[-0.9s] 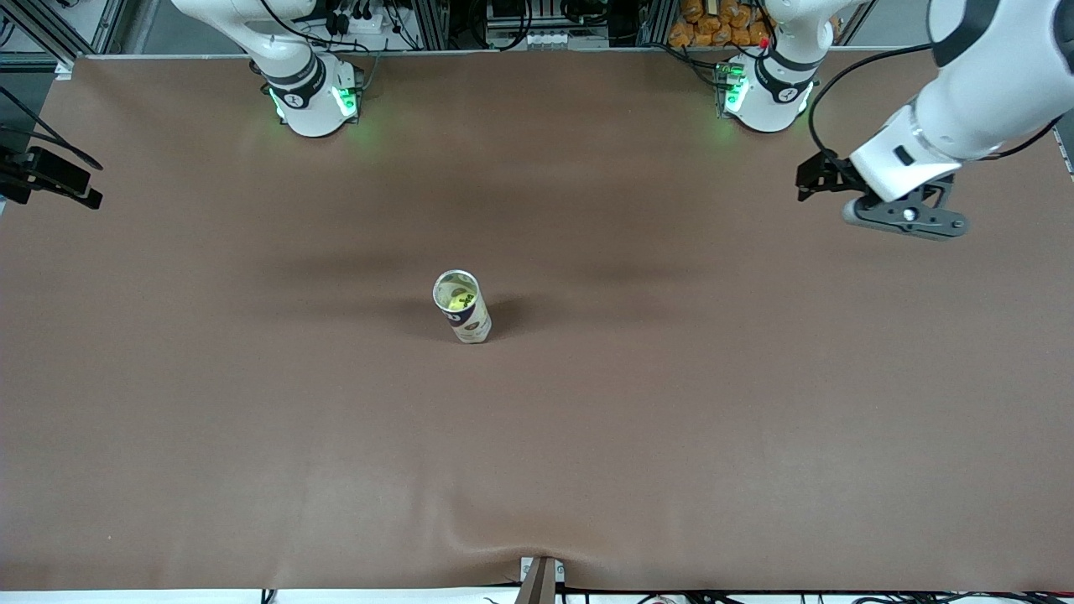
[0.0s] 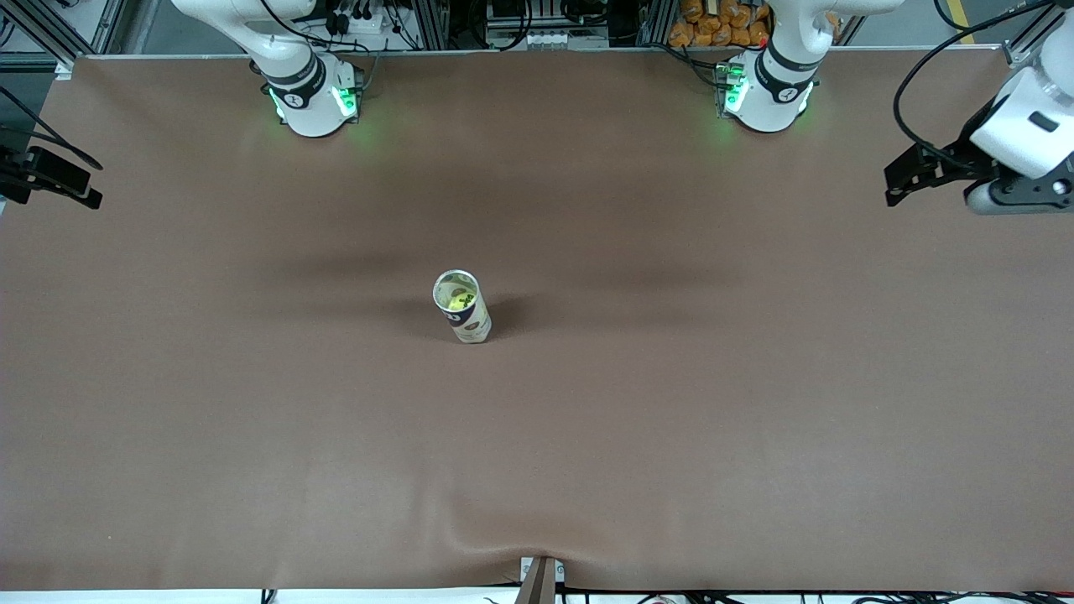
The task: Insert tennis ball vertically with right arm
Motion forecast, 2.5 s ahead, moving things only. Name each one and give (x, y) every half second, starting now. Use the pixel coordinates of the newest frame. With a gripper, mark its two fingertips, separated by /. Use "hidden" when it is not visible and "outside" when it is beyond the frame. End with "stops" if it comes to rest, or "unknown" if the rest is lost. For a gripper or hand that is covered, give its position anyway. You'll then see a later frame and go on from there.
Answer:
robot's left gripper: (891, 202)/(962, 200) (954, 204)/(1024, 194) (939, 206)/(1009, 200) (926, 212)/(995, 209) stops

